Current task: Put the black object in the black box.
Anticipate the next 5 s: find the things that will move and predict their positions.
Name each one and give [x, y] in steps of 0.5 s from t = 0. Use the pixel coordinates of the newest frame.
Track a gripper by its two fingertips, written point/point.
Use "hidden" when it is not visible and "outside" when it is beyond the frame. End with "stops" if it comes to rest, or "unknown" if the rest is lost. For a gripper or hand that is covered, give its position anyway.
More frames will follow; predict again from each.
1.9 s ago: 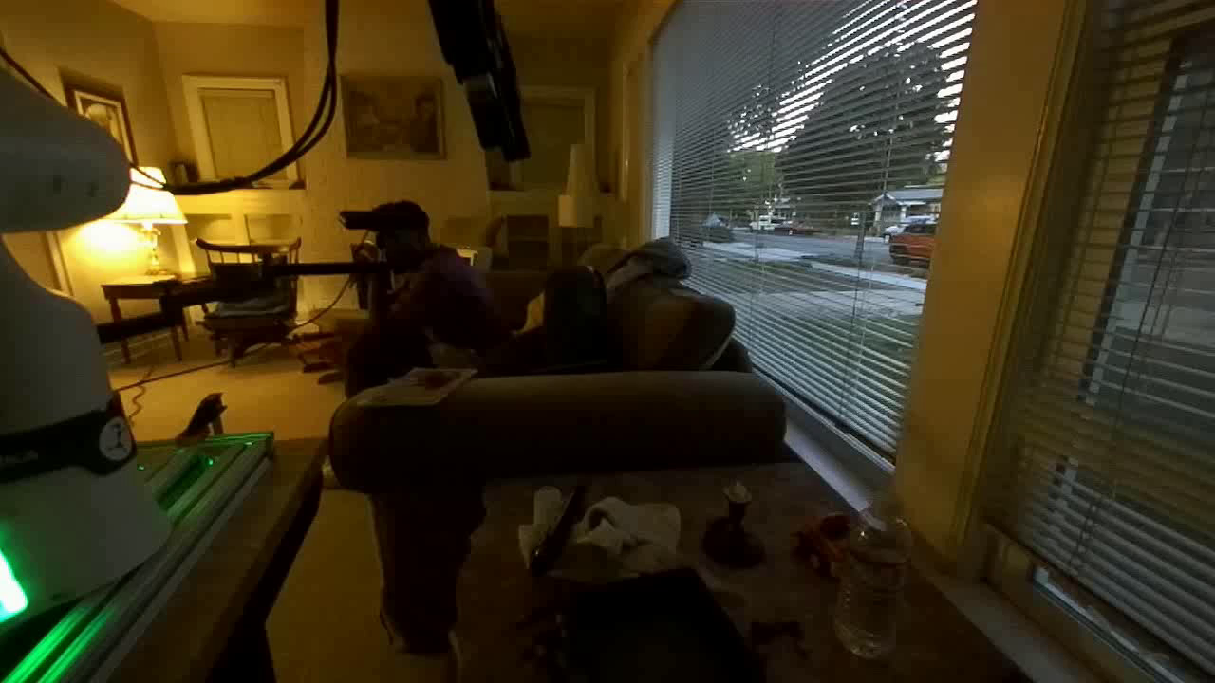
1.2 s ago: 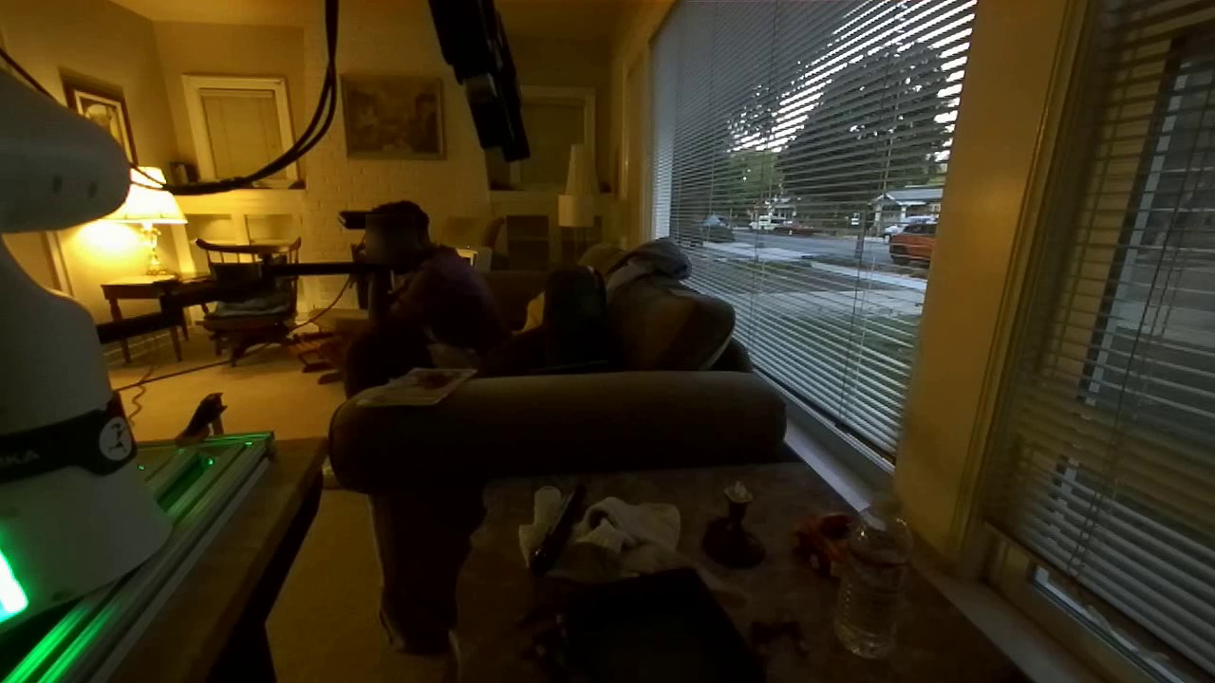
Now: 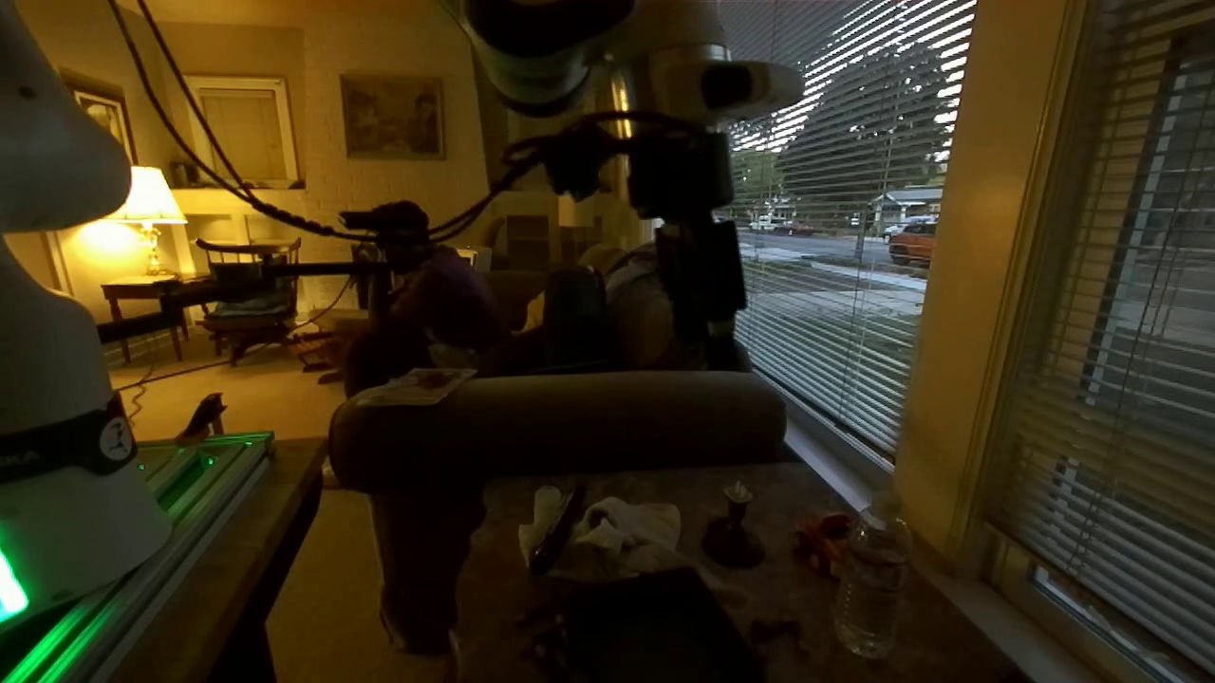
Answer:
gripper: [723, 365]/[693, 342] [838, 406]/[787, 378] [845, 422]/[794, 391] [811, 479]/[766, 440] [776, 472]/[736, 435] [774, 524]/[726, 480] [795, 556]/[742, 514] [790, 604]/[735, 558] [795, 625]/[740, 577] [799, 623]/[743, 575] [794, 615]/[741, 570]

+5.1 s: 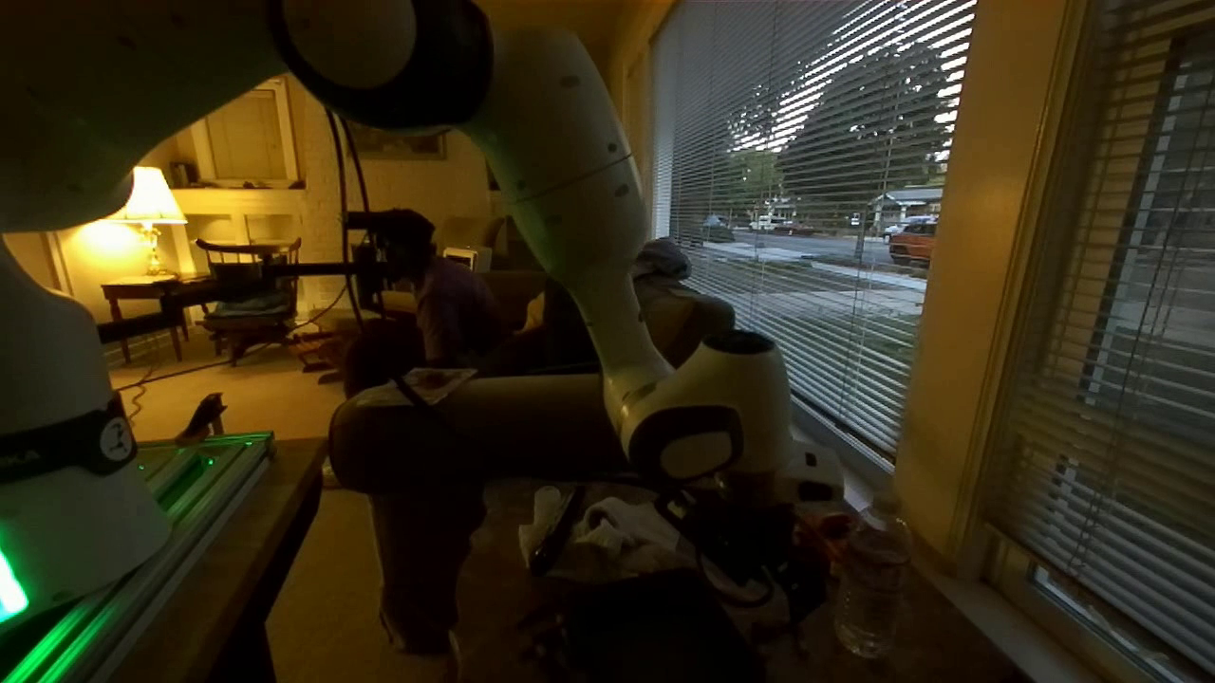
gripper: [796, 616]/[744, 572] [818, 622]/[764, 578] [812, 631]/[760, 588] [796, 629]/[768, 605] [795, 639]/[764, 611] [798, 634]/[775, 614] [797, 634]/[769, 610] [795, 624]/[767, 601] [788, 623]/[764, 604] [782, 625]/[763, 608] [779, 626]/[766, 614]

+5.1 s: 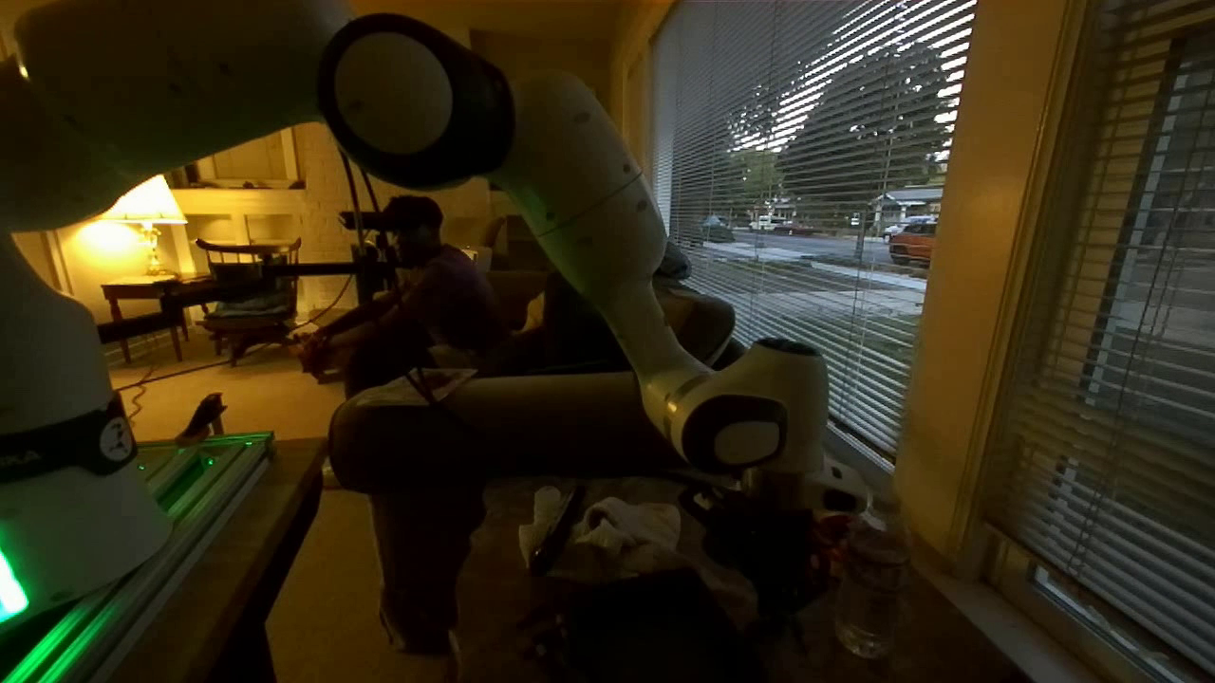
small black object: [773, 628] [769, 624] [769, 588] [721, 540] [664, 504] [639, 533] [637, 588] [647, 612] [664, 624] [670, 636] [670, 639]
gripper: [778, 625]/[766, 614] [774, 619]/[768, 614] [777, 590]/[771, 585] [733, 528]/[729, 523] [668, 493]/[664, 488] [643, 541]/[639, 536] [645, 586]/[640, 580] [652, 599]/[647, 594] [662, 611]/[656, 605] [689, 613]/[670, 596] [719, 579]/[675, 544]

